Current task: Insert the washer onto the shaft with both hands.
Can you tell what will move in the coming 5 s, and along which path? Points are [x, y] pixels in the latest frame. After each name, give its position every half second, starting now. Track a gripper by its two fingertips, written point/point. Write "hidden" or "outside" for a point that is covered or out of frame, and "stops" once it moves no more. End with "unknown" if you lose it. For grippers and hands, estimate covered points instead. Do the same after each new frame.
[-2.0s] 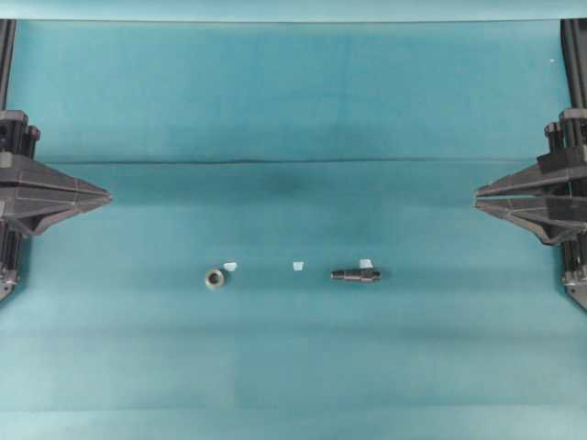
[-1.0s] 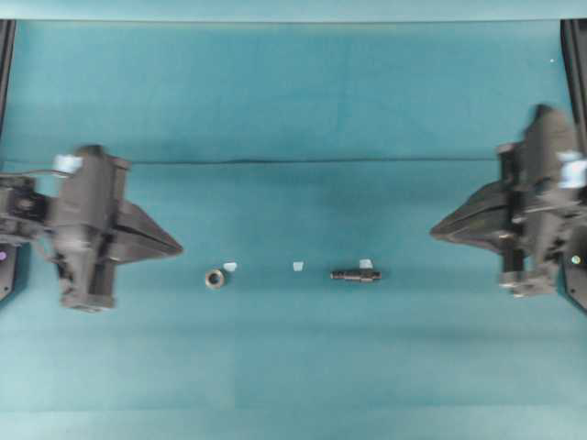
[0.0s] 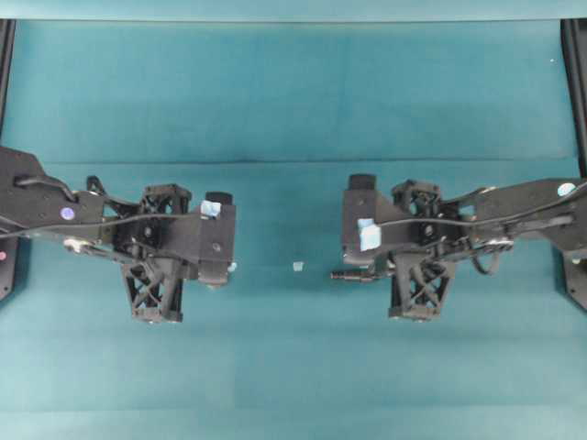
robot's left gripper: [209, 268]/[209, 270] [212, 269]/[212, 271] [211, 249]/[208, 301] [214, 256]/[212, 303] [221, 257]/[220, 303] [224, 255]/[222, 301] [224, 255]/[223, 301] [223, 255]/[222, 301] [224, 256]/[223, 298] [224, 266]/[224, 286] [224, 267]/[224, 287]
robot's right gripper: [373, 264]/[373, 264] [369, 269]/[369, 266] [368, 295]/[368, 242] [362, 295]/[362, 243] [358, 296]/[358, 245] [359, 297]/[359, 247] [363, 297]/[363, 247] [363, 296]/[363, 247] [363, 289]/[363, 254] [363, 275]/[363, 264] [364, 272]/[364, 266]

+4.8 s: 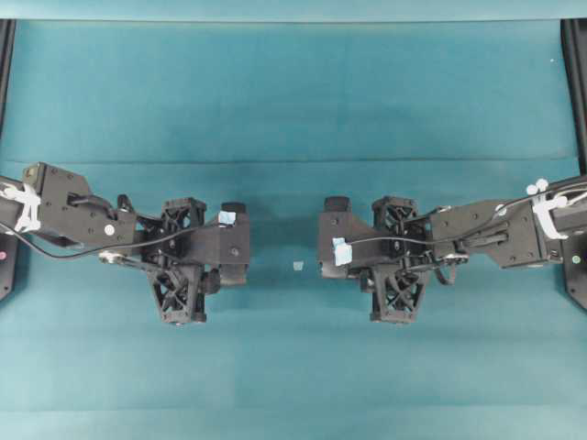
silver metal washer: [215, 276] hidden [240, 278] [247, 275] [261, 273] [281, 272] [305, 273] [313, 274] [312, 279] [312, 287] [314, 290]
dark metal shaft: [356, 274] hidden [358, 276] [355, 276] [354, 278] [353, 280] [351, 279] [349, 283] [347, 295] [344, 296] [342, 294]
robot's left gripper: [224, 266]/[224, 286] [224, 267]/[224, 287] [239, 265]/[238, 286] [250, 265]/[249, 287] [268, 260]/[267, 283] [282, 260]/[281, 282] [310, 262]/[310, 285] [317, 263]/[317, 286] [316, 267]/[316, 290] [316, 275]/[315, 298] [317, 278]/[316, 300]
robot's right gripper: [364, 272]/[364, 266] [364, 272]/[364, 266] [359, 271]/[359, 266] [359, 279]/[360, 273] [363, 282]/[363, 276] [358, 283]/[358, 277] [357, 283]/[356, 277] [355, 283]/[354, 277] [352, 300]/[351, 293] [351, 299]/[350, 293] [347, 297]/[346, 291]

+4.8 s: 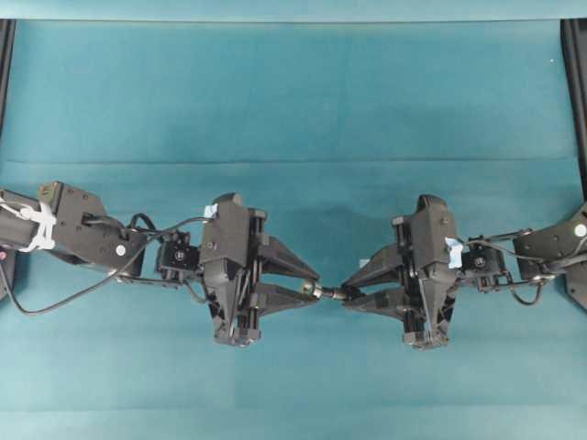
silver metal washer: [312, 290] [317, 291] [322, 292] [328, 293] [333, 294] [335, 293] [332, 290] [329, 286] stops
dark metal shaft: [342, 294] [341, 294] [339, 294] [338, 294] [338, 294] [336, 293] [334, 290] [331, 286] stops
robot's left gripper: [316, 277]/[315, 300] [321, 278]/[320, 301] [326, 280]/[326, 303] [337, 282]/[337, 305] [340, 283]/[340, 306] [344, 283]/[344, 306] [351, 235]/[354, 295] [318, 233]/[319, 294] [284, 237]/[285, 296] [245, 241]/[242, 300] [196, 233]/[191, 292]
robot's right gripper: [348, 297]/[348, 291] [347, 297]/[346, 291] [344, 296]/[344, 290] [342, 296]/[341, 290] [342, 296]/[342, 290] [343, 297]/[342, 291] [341, 292]/[341, 286] [338, 288]/[338, 282] stops

